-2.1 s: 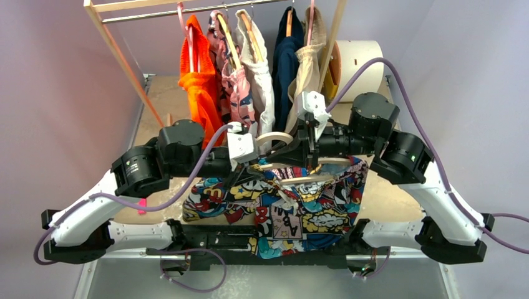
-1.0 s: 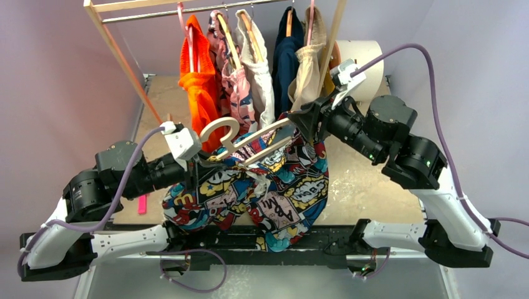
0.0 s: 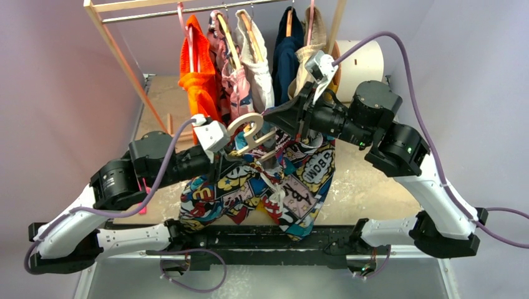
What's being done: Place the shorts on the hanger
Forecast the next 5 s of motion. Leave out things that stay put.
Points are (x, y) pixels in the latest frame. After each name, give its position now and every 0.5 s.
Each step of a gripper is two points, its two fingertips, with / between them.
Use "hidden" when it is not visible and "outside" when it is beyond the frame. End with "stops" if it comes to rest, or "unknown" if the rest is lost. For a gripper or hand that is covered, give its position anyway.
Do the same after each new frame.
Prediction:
comic-print shorts: (260, 179) (264, 181) (267, 186) (268, 190) (269, 194) (268, 196) (265, 196) (266, 193) (267, 191) (271, 193) (275, 178)
cream wooden hanger: (258, 144) (254, 150) (249, 160) (250, 166) (256, 167) (260, 167) (268, 162) (274, 156) (282, 154) (287, 153) (304, 144)
robot's left gripper: (243, 157)/(245, 159) (242, 162)/(243, 164) (242, 170)/(242, 173) (245, 180)/(246, 182) (248, 180)/(248, 183) (246, 180)/(247, 183) (212, 159)/(217, 172) (184, 149)/(191, 168) (192, 158)/(197, 165) (173, 154)/(181, 168) (122, 137)/(129, 157)
robot's right gripper: (264, 115)/(264, 115) (255, 139)/(260, 128) (270, 144)/(277, 119) (258, 167)/(257, 141) (248, 178)/(245, 158) (246, 167)/(246, 167) (259, 155)/(259, 155) (263, 147)/(263, 147) (268, 148)/(268, 147) (273, 146)/(273, 145) (296, 121)/(296, 120)

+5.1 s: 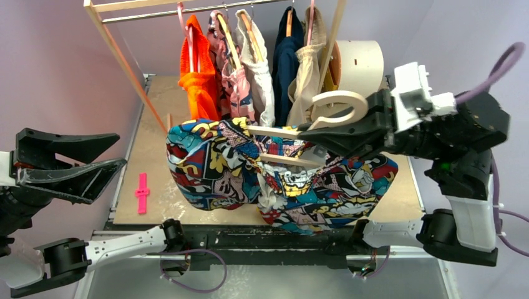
comic-print shorts: (277, 173) (275, 191) (277, 200) (279, 202) (279, 203) (274, 203) (265, 198) (256, 192) (252, 190) (255, 193) (262, 198)
cream wooden hanger: (311, 140) (284, 150) (276, 157) (277, 160) (277, 162) (272, 162) (259, 161) (246, 159) (239, 160) (245, 162) (258, 166)
robot's left gripper: (117, 135)/(124, 156) (144, 122)/(152, 145) (236, 138)/(242, 161) (253, 152)/(257, 170) (261, 168)/(261, 170) (254, 169)/(255, 171) (234, 168)/(235, 169) (230, 167)/(230, 169) (221, 167)/(222, 169) (238, 171)/(238, 173) (243, 172)/(243, 174)
robot's right gripper: (294, 126)/(294, 125) (276, 141)/(276, 141) (264, 151)/(264, 151) (266, 154)/(266, 154) (266, 159)/(266, 159) (270, 167)/(271, 143) (286, 153)/(290, 136) (292, 137)/(292, 136) (298, 143)/(306, 124) (273, 154)/(275, 127) (257, 168)/(256, 149)

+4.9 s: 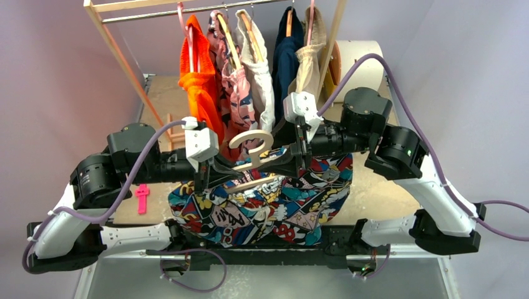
comic-print shorts: (262, 198) (264, 200) (268, 188) (285, 169) (274, 174) (253, 173) (250, 174) (289, 182) (291, 188) (284, 193) (284, 198)
cream wooden hanger: (258, 166) (259, 166) (280, 156) (321, 139) (288, 136) (250, 129) (238, 126) (290, 133) (288, 135) (276, 142) (273, 151)
robot's left gripper: (242, 173)/(242, 174) (245, 173)/(246, 174) (235, 149)/(240, 170) (83, 120)/(88, 157) (125, 115)/(134, 146) (107, 114)/(119, 136) (121, 112)/(134, 127) (173, 121)/(187, 133) (196, 120)/(211, 128) (164, 104)/(186, 103) (186, 91)/(213, 88)
robot's right gripper: (257, 167)/(256, 147) (252, 169)/(251, 155) (255, 157)/(255, 156) (323, 132)/(323, 131) (272, 126)/(272, 125) (223, 133)/(223, 132) (219, 114)/(220, 114) (287, 127)/(288, 126) (279, 127)/(280, 126) (272, 133)/(272, 133) (264, 147)/(265, 146)

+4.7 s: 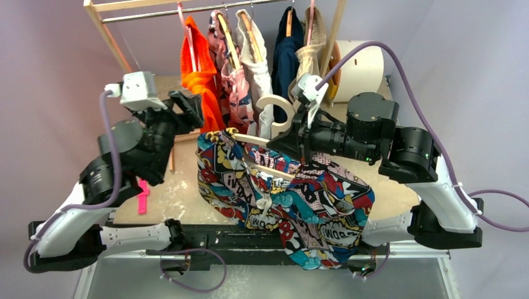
comic-print shorts: (285, 196) (284, 201) (286, 202) (288, 201) (288, 202) (291, 204) (292, 205) (288, 202) (275, 187) (261, 165) (255, 150)
cream wooden hanger: (277, 148) (270, 154) (277, 156) (281, 156) (284, 157) (283, 159) (283, 160) (278, 155) (264, 136) (249, 113) (252, 92)
orange shorts on pink hanger: (203, 91) (203, 91) (204, 92) (213, 92) (230, 92) (245, 91) (259, 91) stops
pink patterned shorts on hanger: (234, 91) (234, 91) (234, 91) (240, 91) (256, 90) (272, 89) (285, 89) (286, 91) stops
white shorts on hanger: (259, 87) (259, 87) (259, 87) (260, 87) (273, 87) (285, 87) (298, 88) (300, 90) (297, 93) stops
navy shorts on hanger: (286, 81) (286, 81) (286, 81) (286, 81) (291, 81) (300, 82) (310, 83) (312, 85) (310, 87) stops
beige shorts on pink hanger: (308, 87) (308, 87) (308, 87) (308, 87) (311, 87) (316, 88) (323, 90) (323, 92) (322, 94) stops
robot's left gripper: (174, 98)/(199, 94) (179, 83)/(205, 77) (165, 69)/(188, 62) (202, 60)/(212, 58) (231, 55)/(236, 54) (255, 51)/(259, 51) (278, 50)/(281, 51) (248, 51)/(266, 55) (159, 74)/(179, 72) (115, 103)/(132, 98) (144, 137)/(163, 130)
robot's right gripper: (269, 140)/(269, 140) (264, 149)/(264, 149) (270, 151)/(270, 151) (271, 152)/(272, 151) (273, 151)/(273, 151) (274, 154)/(275, 153) (274, 156)/(275, 156) (273, 154)/(273, 154) (259, 111)/(260, 110) (241, 75)/(242, 75) (242, 76)/(242, 76)

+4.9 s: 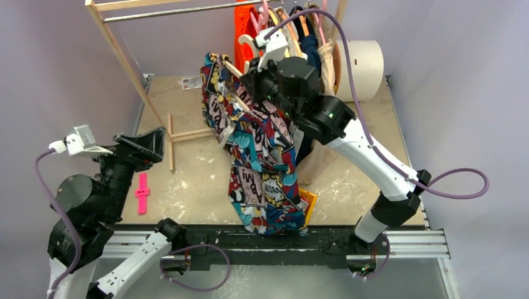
comic-print shorts: (255, 149) (256, 152) (235, 107) (231, 106) (227, 106) (222, 105) (213, 99) (207, 95) (207, 93) (225, 109) (231, 114)
cream wooden hanger: (253, 92) (248, 98) (234, 62) (230, 60) (227, 59) (223, 57) (218, 50) (213, 45) (214, 45) (218, 49) (221, 50)
robot's left gripper: (142, 134)/(161, 127) (149, 160)/(170, 148) (130, 163)/(148, 150) (134, 162)/(153, 149) (149, 163)/(169, 153) (154, 164)/(173, 155) stops
robot's right gripper: (241, 77)/(242, 77) (239, 84)/(239, 84) (227, 45)/(228, 45) (217, 47)/(218, 47) (228, 44)/(228, 44) (215, 44)/(216, 44) (213, 33)/(213, 33) (207, 32)/(207, 32) (207, 31)/(207, 31) (203, 33)/(213, 30) (207, 46)/(218, 41)

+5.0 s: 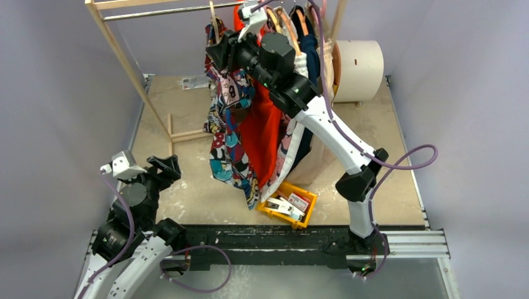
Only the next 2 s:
robot's right gripper: (208, 48)/(219, 43) (213, 56)/(223, 52) (213, 57)/(233, 49) (297, 70)/(321, 63) (338, 115)/(368, 123)

